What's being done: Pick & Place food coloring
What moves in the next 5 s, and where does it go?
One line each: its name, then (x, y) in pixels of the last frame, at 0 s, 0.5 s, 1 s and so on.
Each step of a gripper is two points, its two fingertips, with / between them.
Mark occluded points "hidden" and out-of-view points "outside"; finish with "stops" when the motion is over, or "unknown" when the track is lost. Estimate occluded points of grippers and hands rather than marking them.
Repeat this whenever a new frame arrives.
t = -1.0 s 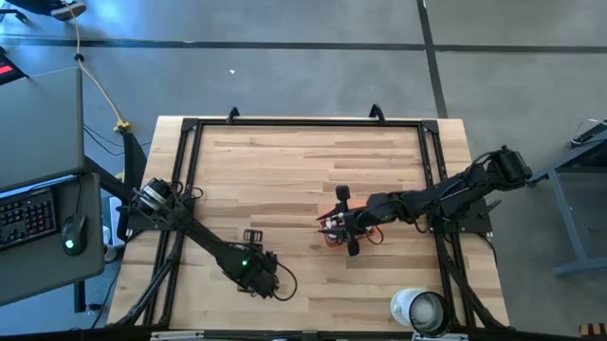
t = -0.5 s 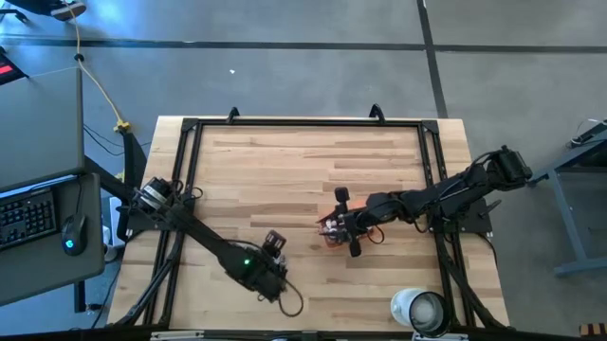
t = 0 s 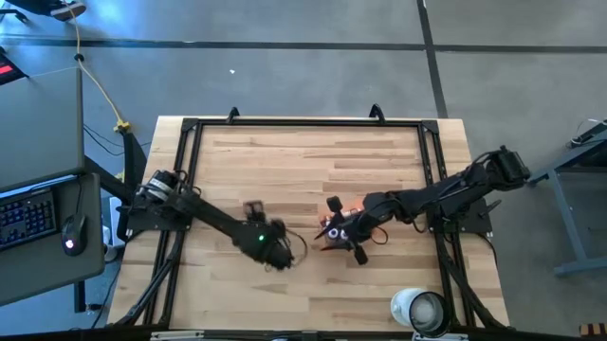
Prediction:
robot's left gripper: (264, 221)/(265, 230) (229, 194)/(233, 202) (229, 204)/(234, 211) (231, 206)/(237, 213) (239, 209)/(245, 215) (248, 212)/(253, 218) (252, 209)/(258, 215) (253, 209)/(259, 215) (256, 207)/(262, 214) (216, 170)/(222, 177) (222, 164)/(225, 172)
robot's right gripper: (322, 249)/(317, 239) (294, 270)/(288, 262) (283, 270)/(276, 263) (283, 263)/(277, 256) (284, 260)/(282, 256) (293, 217)/(291, 213) (338, 207)/(337, 202) (342, 217)/(341, 213) (341, 218)/(340, 208) (366, 208)/(362, 197) (387, 212)/(382, 201)

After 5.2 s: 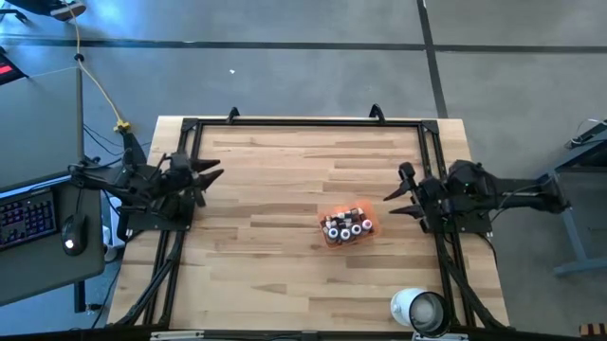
robot's left gripper: (222, 163)/(225, 171) (216, 161)/(219, 169) (232, 178)/(235, 187) (238, 190)/(239, 200) stops

